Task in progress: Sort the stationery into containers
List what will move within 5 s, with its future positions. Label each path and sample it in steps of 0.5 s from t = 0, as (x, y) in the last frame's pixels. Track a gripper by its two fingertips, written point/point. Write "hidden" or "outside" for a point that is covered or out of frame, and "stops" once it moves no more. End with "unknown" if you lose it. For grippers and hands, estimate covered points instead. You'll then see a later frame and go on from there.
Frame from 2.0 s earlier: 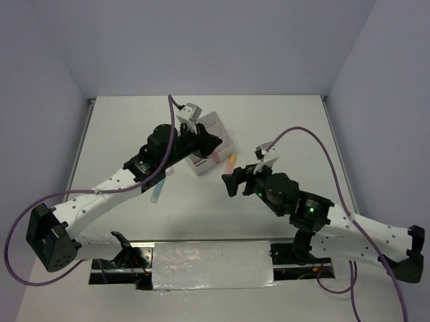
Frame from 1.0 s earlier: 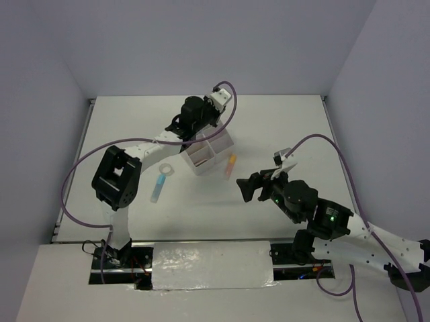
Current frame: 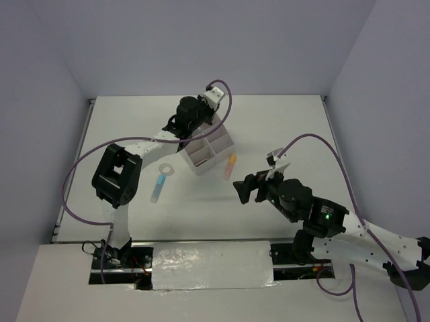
orange highlighter: (230, 166) (230, 166) (230, 166) hidden hidden (238, 166) (229, 169) (227, 166) (224, 158) hidden hidden
robot's left gripper: (216, 104)/(218, 106) (207, 103)/(222, 114) (154, 78)/(180, 77) (120, 153)/(146, 153) (131, 165)/(156, 167) (172, 161)/(188, 163) (223, 162)/(235, 166) (234, 161)/(237, 162) (224, 135)/(229, 138) (220, 108)/(224, 111) (221, 109)/(225, 113)
robot's right gripper: (234, 182)/(256, 173) (232, 183)/(254, 174) (226, 168)/(248, 169) (226, 170)/(239, 171) (230, 172)/(234, 173) (236, 176)/(241, 176) (228, 179)/(232, 177) (229, 182)/(232, 179) (244, 178)/(262, 170) (242, 183)/(260, 175) (239, 185)/(258, 177)

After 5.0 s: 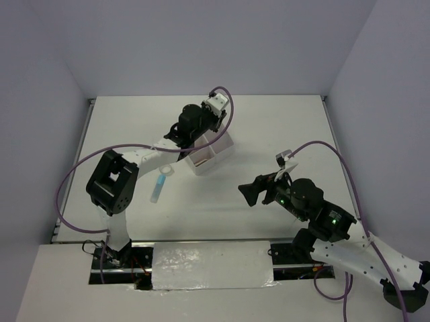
blue highlighter: (158, 188) (158, 188) (158, 188) (158, 188) (158, 188) hidden hidden hidden (201, 186) (213, 183) (213, 187)
robot's left gripper: (221, 109)/(225, 113) (220, 113)/(226, 118) (212, 111)/(228, 122) (142, 116)/(167, 113) (80, 176)/(106, 164) (69, 183)/(93, 169) (74, 180)/(98, 167) (98, 174)/(122, 165) (170, 174)/(184, 171) (202, 174)/(211, 175) (211, 173)/(213, 173)
robot's right gripper: (239, 186)/(258, 177) (239, 186)/(258, 177) (238, 186)/(257, 178) (215, 188)/(236, 184) (147, 189)/(171, 187) (150, 197)/(170, 193) (165, 194)/(173, 192) (188, 206)/(192, 204) (207, 197)/(211, 194) (216, 195)/(220, 192) (215, 198)/(220, 195)

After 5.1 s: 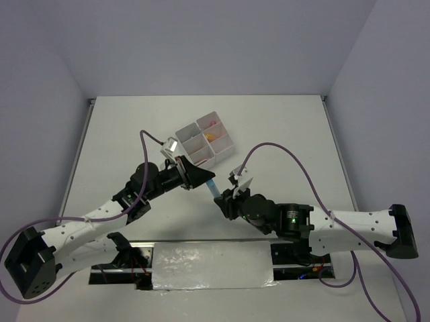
blue highlighter: (213, 188) hidden hidden hidden hidden (220, 131) stops
clear tape roll: (166, 169) hidden hidden (166, 169) hidden (166, 169) (166, 169) (165, 168) (165, 168) hidden (188, 183)
robot's left gripper: (212, 173)/(214, 173) (219, 136)/(224, 138) (221, 111)/(226, 113) (215, 114)/(220, 115) (204, 115)/(222, 120) (154, 122)/(176, 117) (143, 168)/(162, 160) (150, 170)/(164, 164) (159, 168)/(160, 168) (177, 174)/(178, 174) (187, 181)/(188, 181)
robot's right gripper: (215, 198)/(220, 195) (239, 187)/(260, 183) (250, 190)/(270, 186) (249, 190)/(269, 186) (243, 192)/(265, 187) (235, 195)/(257, 188) (224, 205)/(246, 196) (223, 206)/(245, 197) (222, 205)/(244, 196) (205, 195)/(226, 189) (189, 189)/(203, 185)

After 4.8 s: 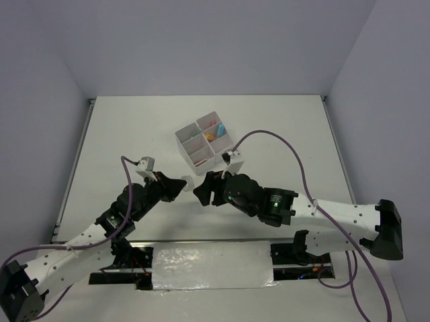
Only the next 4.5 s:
clear tape roll: (187, 183) (189, 182) (191, 183) hidden hidden hidden hidden hidden hidden (224, 148)
robot's left gripper: (184, 180)/(185, 180) (189, 180)/(190, 180) (192, 181)/(192, 181) (178, 179)/(194, 178) (145, 163)/(166, 158) (143, 177)/(165, 181) (143, 175)/(164, 182) (143, 175)/(164, 182) (127, 172)/(151, 171) (99, 173)/(123, 164)
robot's right gripper: (194, 189)/(209, 186) (184, 190)/(199, 187) (191, 186)/(196, 185) (194, 181)/(199, 180) (219, 160)/(224, 161) (218, 146)/(223, 148) (218, 143)/(221, 145) (218, 141)/(228, 148) (226, 133)/(239, 137) (291, 151)/(318, 152)

